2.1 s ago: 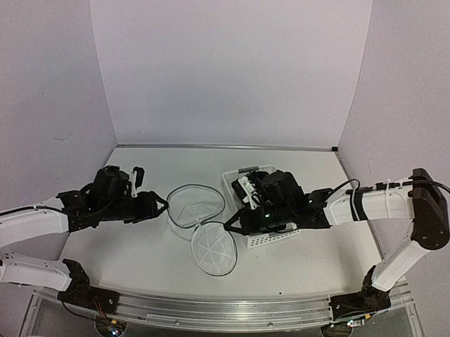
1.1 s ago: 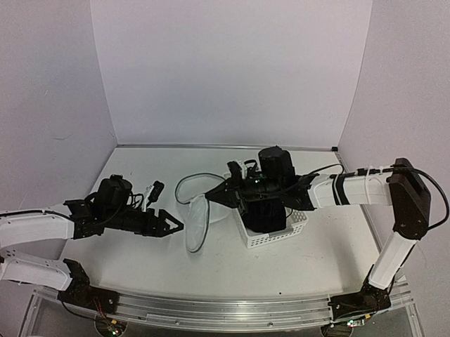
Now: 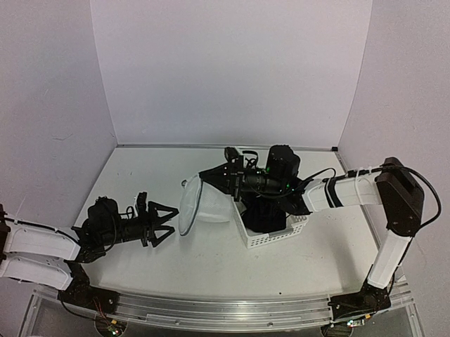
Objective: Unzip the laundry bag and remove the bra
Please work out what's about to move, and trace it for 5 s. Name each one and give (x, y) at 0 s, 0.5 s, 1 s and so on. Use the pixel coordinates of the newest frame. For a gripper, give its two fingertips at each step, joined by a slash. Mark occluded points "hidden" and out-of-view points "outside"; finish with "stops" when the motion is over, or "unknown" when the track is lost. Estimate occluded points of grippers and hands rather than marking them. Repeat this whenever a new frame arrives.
white mesh laundry bag: (205, 203) (202, 196) (201, 182) (196, 186) (189, 194) (188, 207) (191, 204) (191, 203) (191, 205) (189, 206) (187, 207)
robot's left gripper: (173, 227)/(177, 210) (179, 217)/(176, 197) (179, 204)/(170, 187) (175, 194)/(170, 188) (170, 192)/(170, 192) (173, 202)/(172, 202) (174, 210)/(174, 209) (178, 213)/(178, 213) (186, 215)/(186, 215) (177, 213)/(177, 212) (176, 214)/(176, 213)
robot's right gripper: (200, 176)/(200, 176) (200, 168)/(200, 169) (201, 151)/(201, 152) (207, 159)/(207, 159) (211, 171)/(210, 172) (215, 197)/(214, 205) (223, 214)/(227, 216) (230, 219)/(237, 207) (215, 238)/(220, 212) (209, 238)/(213, 211) (196, 249)/(200, 223)

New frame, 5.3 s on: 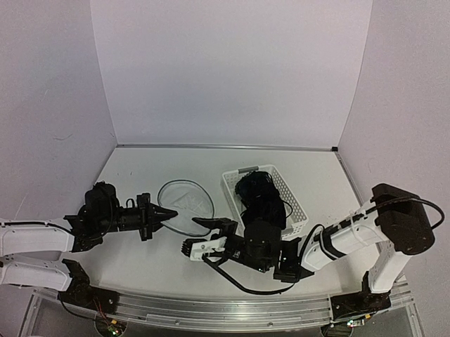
white mesh laundry bag: (186, 208) (186, 208) (187, 204) (181, 206) (177, 210) (178, 216) (181, 224) (182, 227) (182, 227) (182, 227) (187, 224)
robot's left gripper: (176, 214)/(176, 213) (175, 214)/(175, 212) (168, 215)/(169, 196) (139, 176)/(144, 159) (137, 183)/(147, 169) (141, 188)/(153, 175) (147, 192)/(161, 182) (155, 194)/(168, 189) (165, 189)/(165, 189) (173, 200)/(174, 200) (174, 216)/(174, 216)
robot's right gripper: (190, 239)/(194, 219) (190, 227)/(190, 226) (191, 212)/(191, 211) (188, 175)/(188, 174) (185, 192)/(185, 192) (187, 197)/(189, 198) (191, 193)/(198, 196) (194, 195)/(199, 194) (187, 211)/(187, 211) (185, 217)/(186, 217) (180, 209)/(181, 209)

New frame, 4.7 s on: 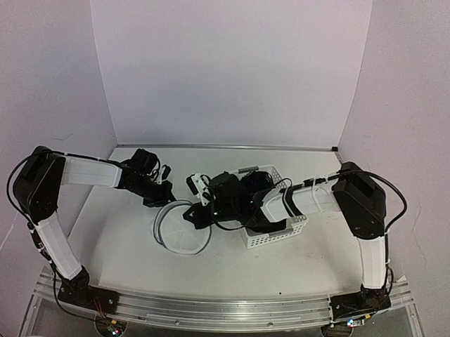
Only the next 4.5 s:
white mesh laundry bag: (182, 227) (191, 222) (190, 224) (188, 228) (189, 230) (192, 231) (195, 229) (199, 225) stops
robot's left gripper: (175, 203)/(175, 203) (172, 223)/(173, 223) (170, 228)/(170, 228) (162, 213)/(163, 213) (182, 213)/(182, 213) (177, 233)/(177, 233) (178, 234)/(179, 234) (188, 207)/(191, 206) (185, 171)/(199, 166) (142, 142)/(168, 136)
robot's right gripper: (185, 216)/(185, 216) (180, 208)/(180, 208) (182, 217)/(182, 217) (187, 226)/(187, 226) (186, 229)/(187, 229) (189, 229)/(189, 229) (191, 219)/(196, 217) (227, 184)/(245, 182) (280, 168)/(305, 168) (315, 169)/(342, 175)

